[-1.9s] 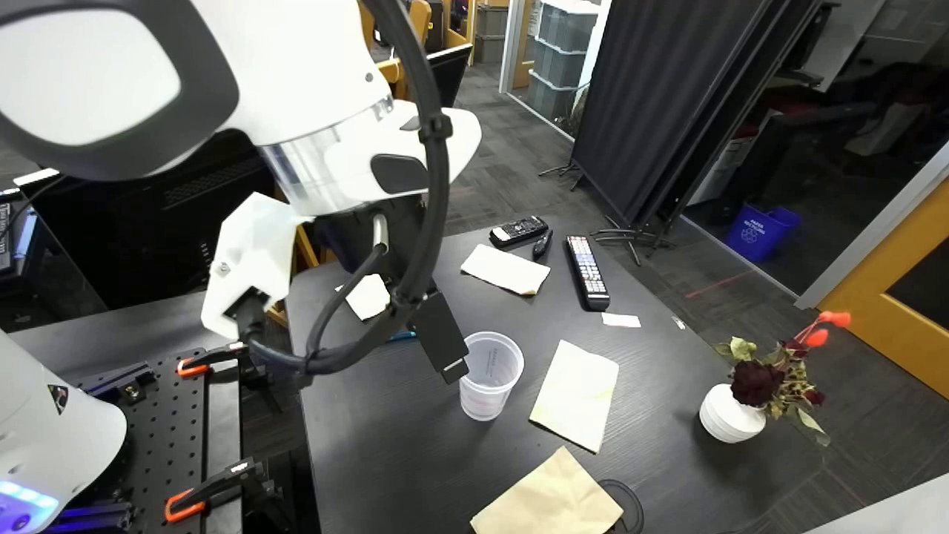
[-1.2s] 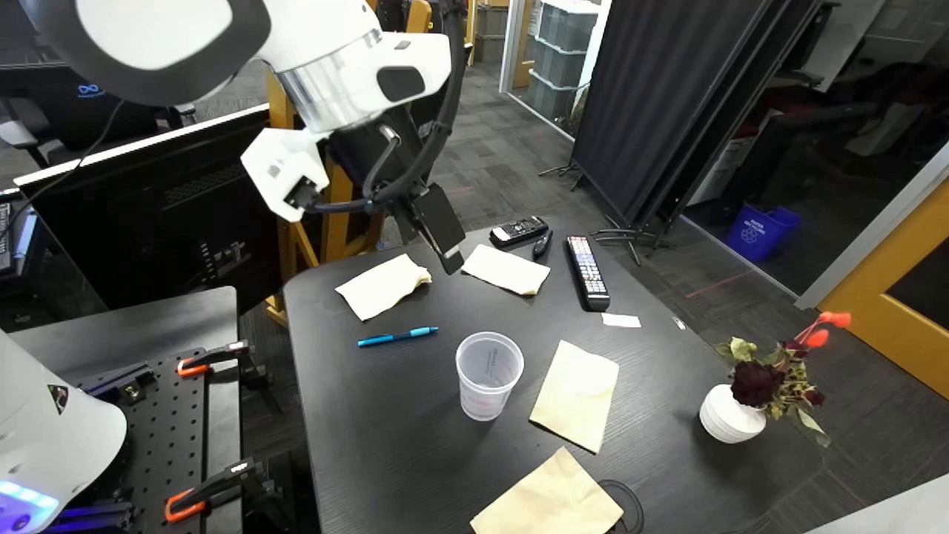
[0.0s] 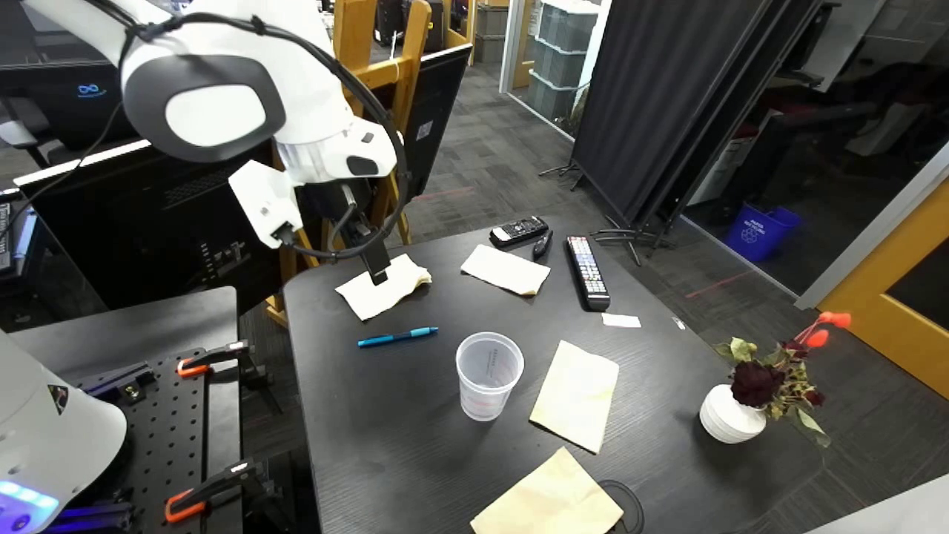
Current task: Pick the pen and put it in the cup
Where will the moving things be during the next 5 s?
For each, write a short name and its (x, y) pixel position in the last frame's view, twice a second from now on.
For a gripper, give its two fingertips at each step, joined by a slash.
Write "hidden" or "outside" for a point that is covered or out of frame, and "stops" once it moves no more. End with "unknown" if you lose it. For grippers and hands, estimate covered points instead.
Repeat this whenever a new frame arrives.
blue pen: (397, 337) (397, 337) (397, 337) (397, 337) (398, 336) (400, 336) (409, 325) (439, 285) (460, 245) (462, 252) (472, 261)
gripper: (382, 278)/(356, 247) (387, 305)/(368, 272) (390, 333)/(377, 298) (408, 349)/(398, 312) (427, 349)/(418, 318) (434, 335)/(431, 326) (442, 325)/(441, 320) (480, 275)/(477, 270) (502, 225)/(498, 222) (503, 232)/(501, 229) (520, 248)/(520, 245)

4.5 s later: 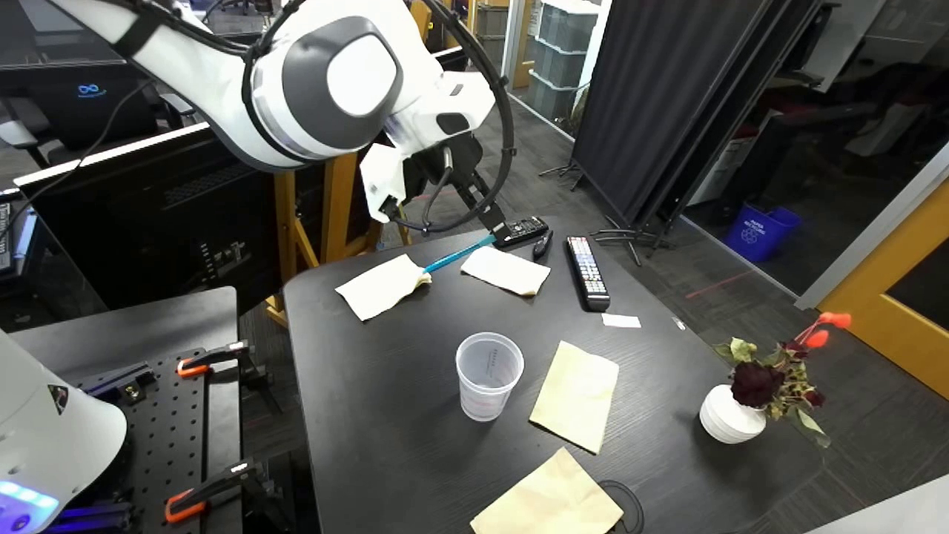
blue pen: (463, 252) (472, 262) (461, 269) (466, 283) (473, 298) (480, 312) (485, 322) (511, 331) (529, 344) (526, 353) (516, 354)
gripper: (506, 233)/(503, 230) (519, 249)/(519, 246) (503, 257)/(505, 254) (493, 255)/(498, 253) (515, 269)/(520, 267) (507, 295)/(512, 293) (511, 306)/(517, 304) (540, 316)/(546, 313) (560, 332)/(566, 330) (554, 342)/(560, 340) (544, 343)/(549, 341)

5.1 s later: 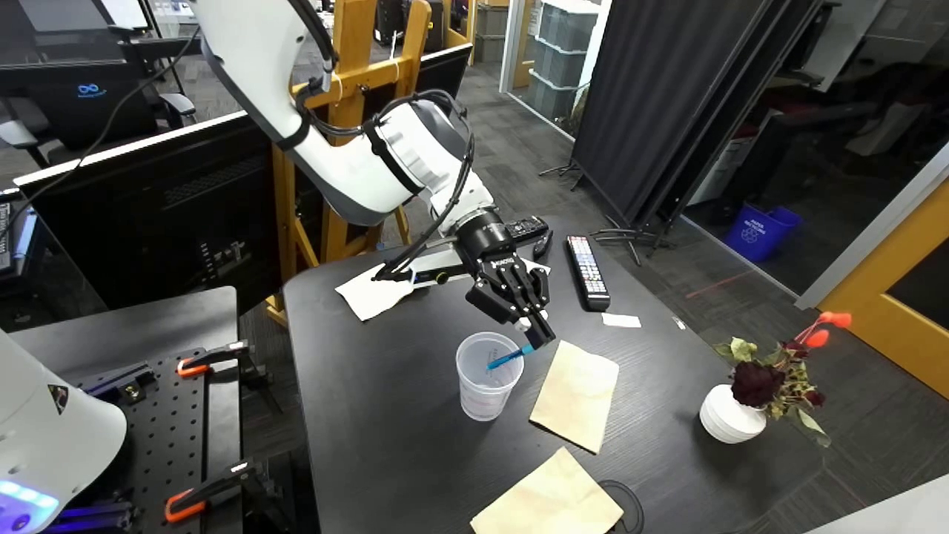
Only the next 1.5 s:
blue pen: (515, 355) (500, 363) (495, 380) (495, 380)
gripper: (542, 344)/(547, 342) (524, 351)/(530, 348) (504, 350)/(535, 337) (493, 334)/(536, 318)

